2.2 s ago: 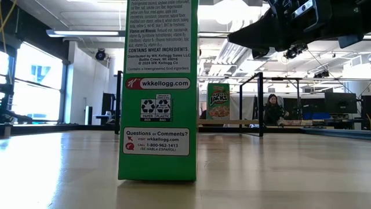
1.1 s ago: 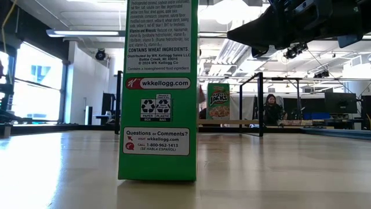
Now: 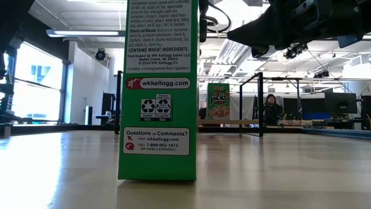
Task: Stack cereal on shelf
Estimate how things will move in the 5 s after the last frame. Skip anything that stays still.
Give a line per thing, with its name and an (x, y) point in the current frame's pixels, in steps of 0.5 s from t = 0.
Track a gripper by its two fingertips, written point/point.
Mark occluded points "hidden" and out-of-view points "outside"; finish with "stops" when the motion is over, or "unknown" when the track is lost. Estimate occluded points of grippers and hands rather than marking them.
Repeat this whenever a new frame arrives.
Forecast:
robot's left gripper: (187, 80)/(187, 74) (181, 74)/(178, 69) (168, 72)/(166, 68) (161, 47)/(161, 42) (141, 46)/(141, 45) (141, 50)/(141, 49) stops
robot's right gripper: (230, 36)/(230, 36) (230, 37)/(230, 37) (232, 43)/(232, 43) (223, 53)/(222, 55) (191, 57)/(195, 66) (179, 77)/(186, 82) (180, 89)/(186, 93) (181, 89)/(185, 93) (180, 70)/(183, 72) (188, 77)/(189, 79) (189, 84)/(190, 85)

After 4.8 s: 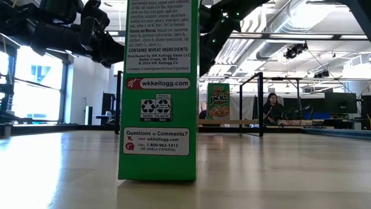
green Apple Jacks cereal box: (159, 86) (159, 86) (159, 86) (159, 86) (159, 86) (159, 86) (161, 89) (158, 96) (148, 98) stops
robot's right gripper: (188, 82)/(189, 83) (188, 84)/(190, 84) (187, 73)/(189, 72) (209, 35)/(210, 38) (214, 35)/(214, 36) outside (173, 2)/(173, 2) (193, 94)/(193, 94) (208, 69)/(208, 69) (163, 14)/(168, 37) (143, 53)/(150, 71)

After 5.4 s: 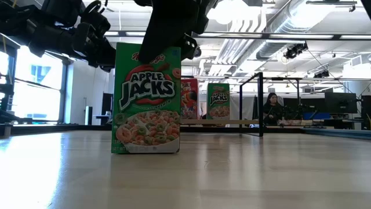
green Apple Jacks cereal box: (147, 98) (163, 68) (211, 60) (221, 88) (219, 95) (219, 98) stops
robot's right gripper: (149, 64)/(154, 77) (158, 45)/(160, 59) (215, 35)/(214, 39) (219, 74)/(218, 75) (216, 81)/(216, 82) (215, 81)/(216, 80) (214, 57)/(216, 60) (217, 94)/(217, 94) (218, 109)/(218, 109) (211, 105)/(211, 105) (212, 106)/(212, 106)

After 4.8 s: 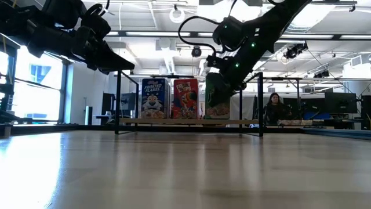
robot's left gripper: (137, 64)/(137, 64) (137, 64)/(137, 64) (137, 64)/(137, 64) (135, 57)/(135, 57) (120, 27)/(120, 27) (113, 19)/(113, 19) (119, 18)/(119, 18) (113, 23)/(113, 23) (99, 37)/(99, 37) (101, 50)/(101, 50) (102, 59)/(102, 59)
robot's right gripper: (211, 105)/(211, 105) (214, 107)/(214, 107) (215, 106)/(215, 106) (212, 78)/(212, 78) (217, 70)/(217, 70) (261, 42)/(261, 42) (283, 38)/(283, 38) (287, 51)/(287, 51) (286, 53)/(286, 53) (285, 56)/(285, 56) (285, 56)/(285, 56)

